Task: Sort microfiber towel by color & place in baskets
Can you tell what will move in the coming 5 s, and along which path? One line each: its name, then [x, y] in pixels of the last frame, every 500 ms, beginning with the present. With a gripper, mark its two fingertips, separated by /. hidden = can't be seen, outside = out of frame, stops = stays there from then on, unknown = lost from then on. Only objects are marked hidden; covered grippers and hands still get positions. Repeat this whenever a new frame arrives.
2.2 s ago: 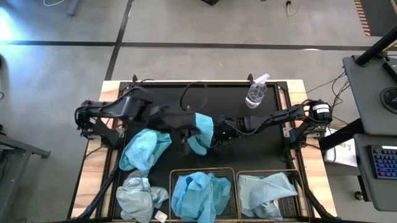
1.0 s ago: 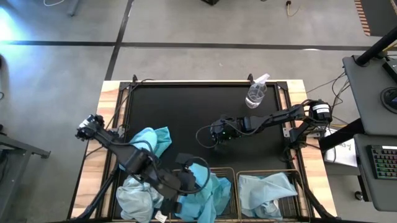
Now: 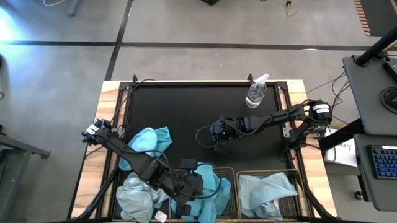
sky blue microfiber towel: [140, 150] [140, 150] [140, 150] [140, 150] [140, 150] [140, 150] [140, 150] [140, 150] [140, 150] [140, 151] [162, 158]
left gripper: [195, 194]/[203, 184] [180, 194]/[185, 185] [162, 190]/[170, 182] [147, 176]/[158, 168] [141, 168]/[154, 160] [140, 166]/[152, 158] [139, 164]/[150, 156] [139, 162]/[147, 156] [141, 161]/[144, 158] [142, 163]/[145, 160] [160, 167]/[163, 164]

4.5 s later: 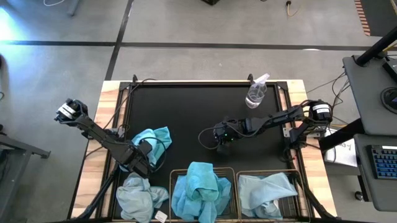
teal microfiber towel: [201, 181] [201, 181] [201, 181] [207, 183] [215, 185] [221, 187] stops
sky blue microfiber towel: [140, 151] [162, 158] [184, 165] [193, 172] [200, 180] [204, 188] [199, 198] stops
left gripper: [142, 163]/[145, 160] [160, 167]/[163, 164] [179, 171]/[181, 168] [187, 178]/[189, 175] [193, 186]/[194, 183] [197, 196]/[198, 193] [191, 206]/[192, 203] [187, 200]/[189, 197] [190, 201]/[192, 197] [192, 201]/[195, 196] [190, 199]/[194, 191]
right gripper: [218, 148]/[217, 142] [218, 148]/[217, 142] [218, 148]/[217, 142] [219, 149]/[217, 143] [219, 150]/[217, 144] [219, 151]/[217, 145] [220, 155]/[218, 149] stops

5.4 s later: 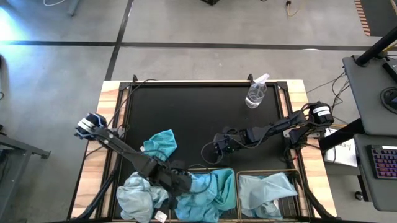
left gripper: [185, 197]/[191, 185] [174, 195]/[180, 184] [168, 189]/[173, 181] [169, 190]/[172, 186] [164, 182]/[168, 177] [160, 175]/[164, 168] [157, 164]/[159, 156] [155, 163]/[158, 156] [157, 168]/[159, 161] stops
right gripper: [219, 156]/[217, 150] [219, 156]/[217, 150] [219, 156]/[217, 150] [219, 156]/[217, 150] [219, 156]/[217, 150] [219, 156]/[217, 150] [219, 156]/[217, 150] [217, 158]/[216, 151] [221, 155]/[219, 148] [236, 153]/[233, 145] [254, 150]/[250, 143]

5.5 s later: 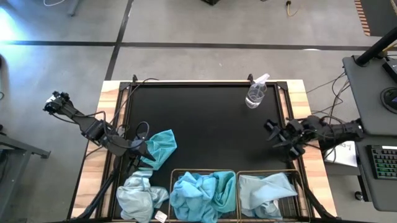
left gripper: [153, 167]/[156, 160] [153, 166]/[156, 159] [152, 165]/[155, 158] [149, 167]/[152, 161] [147, 172]/[151, 167] [150, 162]/[154, 156] [151, 154]/[159, 145] [153, 156]/[164, 146] [157, 159]/[165, 152] [156, 159]/[161, 156] [156, 159]/[160, 157]
right gripper: [272, 147]/[267, 140] [261, 147]/[257, 141] [255, 143]/[252, 138] [253, 141]/[251, 136] stops

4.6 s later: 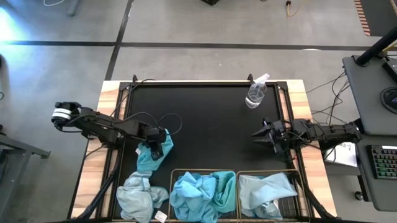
teal microfiber towel with tag: [154, 151] [153, 151] [158, 150] [162, 149] [170, 156] [181, 173] [193, 190] stops
left gripper: [156, 159]/[160, 157] [156, 159]/[159, 157] [158, 157]/[162, 155] [160, 155]/[164, 153] [167, 160]/[171, 158] [183, 176]/[186, 173] [198, 191]/[201, 188] [201, 195]/[206, 189] [202, 196]/[210, 186] [199, 195]/[208, 184] [195, 194]/[204, 183]

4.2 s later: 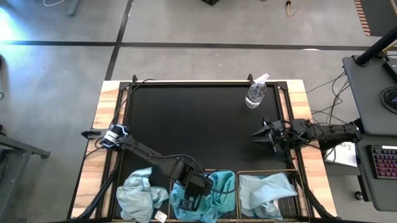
pale gray-blue microfiber towel: [137, 196] [137, 196] [137, 196] [137, 196] [138, 195] [139, 195] [139, 194] [141, 194] [146, 198] [165, 194] [189, 184]
left gripper: [202, 196]/[210, 185] [198, 195]/[206, 183] [194, 193]/[202, 182] [185, 194]/[194, 184] [165, 199]/[175, 190] [146, 203]/[156, 196] [139, 203]/[145, 199] [142, 204]/[146, 201] [148, 204]/[150, 200] [164, 193]/[165, 189] [184, 184]/[184, 180]

